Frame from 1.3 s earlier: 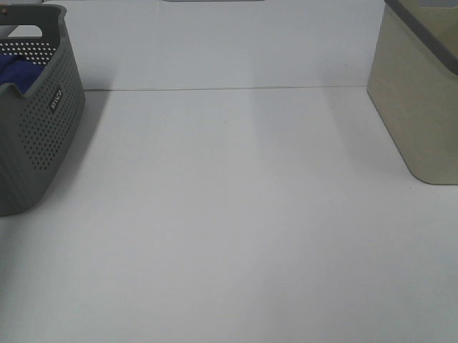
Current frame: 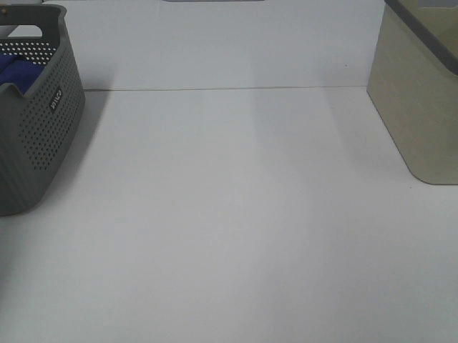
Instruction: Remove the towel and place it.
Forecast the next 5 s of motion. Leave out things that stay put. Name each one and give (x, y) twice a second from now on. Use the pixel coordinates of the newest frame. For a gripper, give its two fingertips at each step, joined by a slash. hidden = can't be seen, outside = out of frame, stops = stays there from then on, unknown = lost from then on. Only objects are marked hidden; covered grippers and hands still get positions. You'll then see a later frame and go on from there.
blue towel: (17, 74) (16, 72) (16, 71) (16, 63) (18, 50) (61, 37) (85, 35) (108, 40) (115, 41) stops
right gripper: outside outside outside outside outside (420, 199)/(455, 152) (354, 149)/(373, 113) (279, 95)/(286, 68) (212, 85)/(228, 52) (196, 78)/(206, 62) (202, 71)/(206, 66)

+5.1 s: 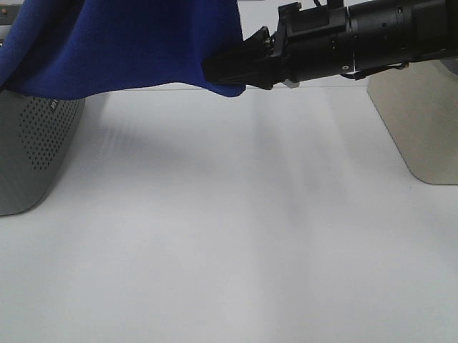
blue towel: (117, 40) (131, 29) (225, 59) (258, 75) (223, 75) (229, 56) (230, 41) (224, 42) (244, 45) (239, 51) (235, 56)
right gripper: (203, 71)/(207, 66) (271, 8)/(273, 3) outside outside outside outside outside outside outside outside outside

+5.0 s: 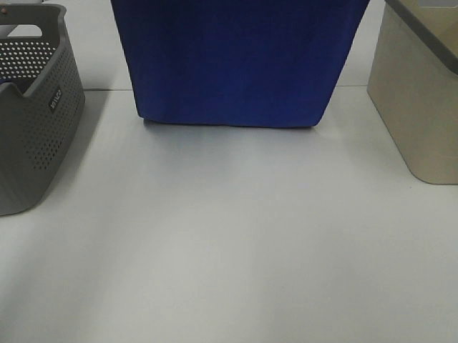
blue towel: (235, 56) (229, 70) (228, 138) (227, 209) (232, 243) (233, 244) (233, 244) (234, 246) stops

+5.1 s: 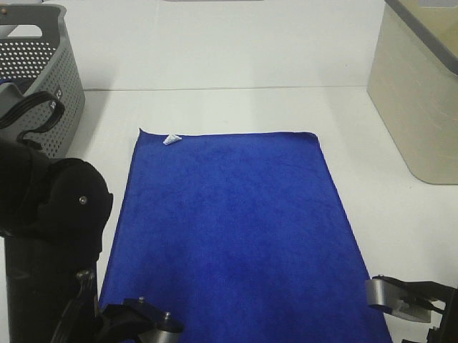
left gripper: outside outside outside outside outside outside (76, 111)/(123, 113) (98, 121)/(142, 123) (112, 139)/(154, 140) (124, 146)/(165, 147) (135, 148)/(174, 150)
right gripper: outside outside outside outside outside outside (314, 92)/(364, 90) (302, 106)/(348, 104) (295, 124)/(338, 121) (296, 138)/(335, 136) (299, 149)/(334, 147)

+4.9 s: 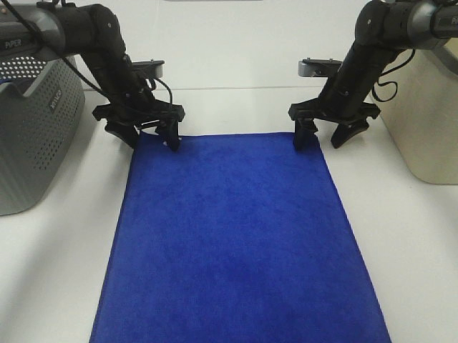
blue towel: (234, 249) (234, 249) (234, 249) (234, 248) (234, 248) (232, 238) (231, 220) (232, 208) (232, 212) (232, 218) (232, 221)
left gripper: (135, 148)/(174, 150) (136, 148)/(174, 150) (136, 148)/(174, 150) (141, 149)/(170, 151) (151, 151)/(162, 152) (152, 125)/(156, 125) (154, 83)/(158, 82) (157, 64)/(162, 62) (159, 78)/(164, 76) (163, 89)/(168, 87) (163, 92)/(168, 90)
right gripper: (298, 149)/(335, 147) (300, 150)/(331, 148) (298, 148)/(325, 146) (299, 146)/(319, 145) (305, 146)/(313, 145) (305, 122)/(309, 122) (302, 81)/(306, 81) (301, 51)/(305, 51) (298, 66)/(302, 67) (296, 81)/(300, 83) (293, 85)/(298, 86)

